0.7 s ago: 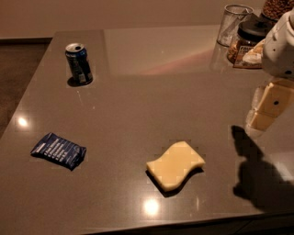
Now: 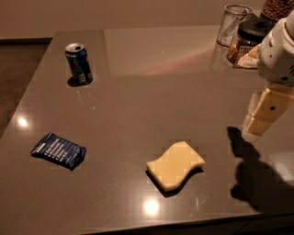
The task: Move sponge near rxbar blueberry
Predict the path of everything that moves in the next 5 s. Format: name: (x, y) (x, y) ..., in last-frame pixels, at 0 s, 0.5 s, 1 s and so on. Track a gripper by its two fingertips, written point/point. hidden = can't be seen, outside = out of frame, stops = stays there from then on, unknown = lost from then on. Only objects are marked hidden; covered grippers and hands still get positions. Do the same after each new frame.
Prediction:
yellow sponge: (175, 166) (175, 166) (175, 166) (175, 166) (175, 166) (174, 167) (165, 155) (147, 137) (122, 131) (103, 131) (103, 136)
robot gripper: (249, 139)/(238, 63) (232, 158)/(215, 81) (218, 176)/(197, 100) (208, 190)/(185, 116) (203, 198)/(181, 126) (191, 182)/(180, 141) (178, 162)/(173, 137) (161, 143)/(156, 123) (135, 137)/(132, 118) (116, 137)/(114, 118) (112, 145)/(112, 113)

